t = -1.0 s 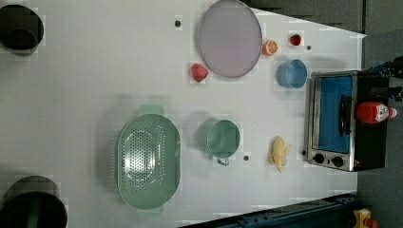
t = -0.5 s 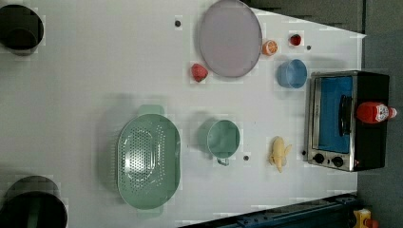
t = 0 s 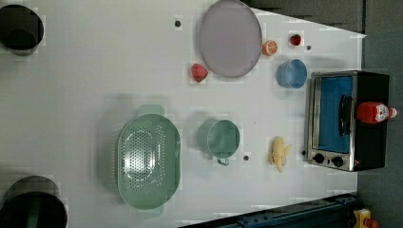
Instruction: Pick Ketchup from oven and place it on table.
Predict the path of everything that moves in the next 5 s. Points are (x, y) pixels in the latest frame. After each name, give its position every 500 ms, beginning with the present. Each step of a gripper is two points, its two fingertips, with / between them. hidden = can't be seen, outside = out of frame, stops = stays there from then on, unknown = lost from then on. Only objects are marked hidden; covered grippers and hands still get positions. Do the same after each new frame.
red ketchup bottle: (375, 113) (375, 113) (375, 113) (375, 113) (376, 110) (380, 117) (392, 107) (384, 80) (341, 80) (289, 99) (267, 115)
black robot gripper: outside outside (395, 98)/(395, 125) (389, 97)/(386, 124) (380, 98)/(380, 122) (382, 106)/(382, 128) outside (370, 67)/(380, 81) (336, 79)/(346, 92) (283, 98)/(293, 108) (261, 113)/(271, 123)

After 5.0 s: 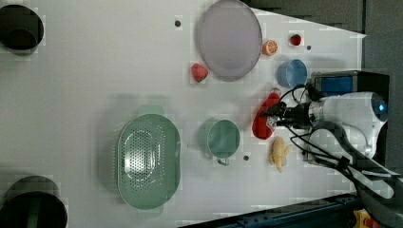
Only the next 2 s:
black robot gripper: (261, 114)/(270, 124) (261, 110)/(276, 124) (305, 95)/(321, 108) (373, 78)/(387, 77) outside

